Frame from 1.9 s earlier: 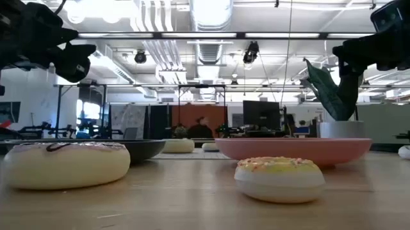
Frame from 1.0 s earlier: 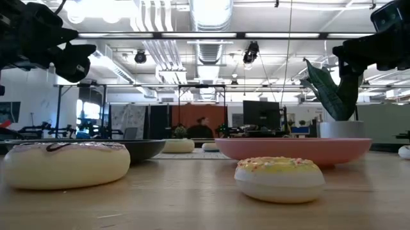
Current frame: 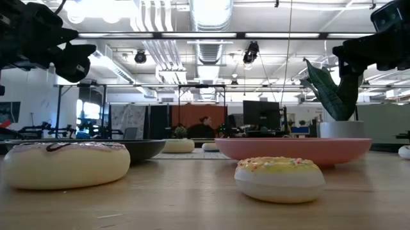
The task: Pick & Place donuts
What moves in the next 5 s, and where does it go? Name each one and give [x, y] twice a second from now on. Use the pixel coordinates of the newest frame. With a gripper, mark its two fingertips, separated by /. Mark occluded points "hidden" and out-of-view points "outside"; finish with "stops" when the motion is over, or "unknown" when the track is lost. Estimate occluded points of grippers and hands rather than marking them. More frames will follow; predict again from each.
small donut with red icing: [408, 152] [408, 152] [408, 152] [408, 152] [408, 152] [408, 152] [409, 152] [382, 145] [349, 135] [327, 139] [329, 135]
robot's right gripper: [341, 47]/[334, 51] [341, 44]/[335, 53] [332, 41]/[330, 52] [356, 74]/[361, 93] [401, 122]/outside outside outside [399, 152]/[399, 152] [329, 98]/[328, 98] [332, 145]/[332, 145] [334, 140]/[333, 141]

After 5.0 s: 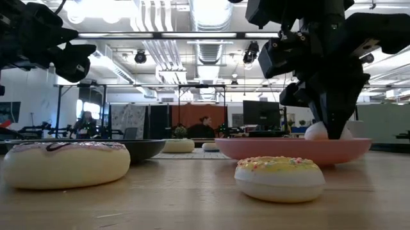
small donut with red icing: [329, 135] [332, 135] [325, 129] [321, 123] [311, 121] [308, 121] [307, 121] [301, 113] [303, 114] hidden hidden
robot's left gripper: [91, 56]/[78, 46] [91, 56]/[78, 46] [91, 56]/[78, 46] [94, 26]/[82, 9] [109, 50]/[105, 32] [146, 42]/[144, 24] [203, 80]/[204, 69] [258, 94]/[262, 87] [292, 106]/[299, 97] [292, 137]/[301, 130] [281, 100]/[287, 90]
robot's right gripper: [334, 140]/[333, 141] [362, 131]/[336, 141] [365, 127]/[336, 136] [346, 117]/[322, 125] [331, 121]/[310, 125] [327, 120]/[310, 125] [324, 118]/[308, 125] [312, 99]/[296, 109] [320, 110]/[304, 118] [328, 111]/[310, 120] [387, 75]/[359, 92]

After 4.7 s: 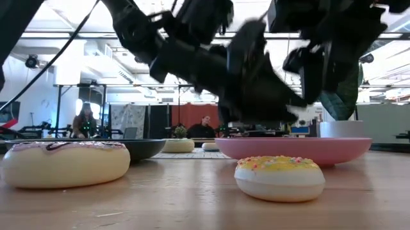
yellow sprinkled donut: [280, 180] [280, 180] [280, 180] [280, 180] [280, 180] [280, 180] [280, 180] [280, 180] [280, 180] [280, 180] [268, 163]
robot's left gripper: [295, 117]/[302, 108] [265, 100]/[269, 93] [260, 100]/[264, 94] [259, 101]/[264, 94] [231, 78]/[234, 71] [177, 66]/[180, 59] [158, 71]/[161, 62] [168, 66]/[170, 55] [147, 65]/[142, 53] [125, 69]/[117, 57] [124, 78]/[117, 68]
robot's right gripper: [327, 92]/[310, 103] outside outside outside outside [313, 124]/[313, 124] [322, 145]/[324, 147] [314, 121]/[312, 126] [298, 72]/[280, 94] [275, 141]/[254, 149] [279, 178]/[262, 176]

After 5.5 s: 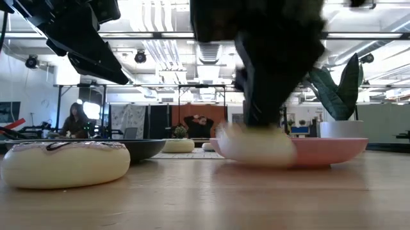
yellow sprinkled donut: [256, 146] [289, 144] [309, 146] hidden hidden hidden hidden hidden hidden hidden hidden
small tan donut: hidden hidden hidden hidden hidden hidden hidden hidden [244, 123] [211, 77] [187, 41]
robot's left gripper: [125, 79]/[120, 69] [130, 76]/[126, 67] [132, 75]/[129, 66] [139, 73]/[138, 65] [143, 76]/[144, 67] [152, 84]/[156, 76] [156, 88]/[161, 80] [156, 88]/[161, 80] [156, 88]/[161, 80] [165, 58]/[171, 54] [166, 22]/[172, 19]
robot's right gripper: [251, 140]/[250, 141] [306, 116]/[307, 116] [305, 134]/[312, 136] [263, 98]/[273, 100] [268, 126]/[276, 124] [270, 136]/[277, 133] [275, 145]/[282, 143] [275, 150]/[280, 148] [262, 140]/[262, 140] [196, 63]/[196, 63] [181, 33]/[181, 33]

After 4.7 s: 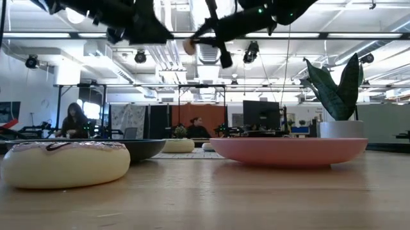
small tan donut: [189, 47] [185, 37] [183, 29] [183, 29] [185, 34] [187, 40] [214, 67] [257, 111] [264, 125] [270, 139] hidden
pink plate: [289, 152] [289, 152] [289, 152] [289, 152] [289, 152] [289, 152] [289, 152] [289, 152] [293, 152] [298, 151] [298, 151]
robot's left gripper: [166, 39]/[172, 36] [164, 25]/[171, 23] [169, 27]/[176, 24] [178, 27]/[185, 25] [180, 32]/[182, 31] [179, 36]/[179, 36] [205, 71]/[205, 72] [247, 114]/[247, 115] [263, 140]/[263, 140] [264, 136]/[262, 139] [244, 122]/[240, 128]
robot's right gripper: [186, 43]/[186, 43] [180, 27]/[180, 27] [179, 25]/[179, 25] [179, 24]/[179, 24] [178, 24]/[179, 27] [193, 22]/[201, 38] [245, 7]/[254, 21] outside/[257, 15] outside/[263, 8] outside/[262, 8] outside/[263, 13]

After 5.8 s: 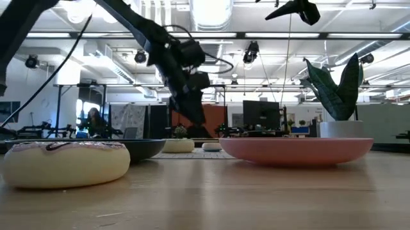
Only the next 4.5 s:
small donut with blue icing: [211, 147] [212, 147] [212, 147] [223, 75] [208, 22] [213, 21] [216, 20] [222, 22] [240, 43] [274, 88]
robot's left gripper: [199, 123]/[202, 122] [206, 141]/[209, 140] [208, 149]/[209, 148] [221, 75]/[221, 75] [205, 22]/[205, 22] [207, 22]/[207, 22] [214, 21]/[214, 21] [216, 17]/[216, 17] [195, 38]/[199, 37] [158, 51]/[162, 47]
robot's right gripper: [255, 5]/[263, 19] [255, 6]/[264, 20] [255, 12]/[264, 26] [251, 11]/[260, 26] outside/[233, 10] [216, 14]/[225, 26] [212, 12]/[221, 24] [217, 20]/[218, 22] [239, 39]/[240, 39] [274, 102]/[274, 102]

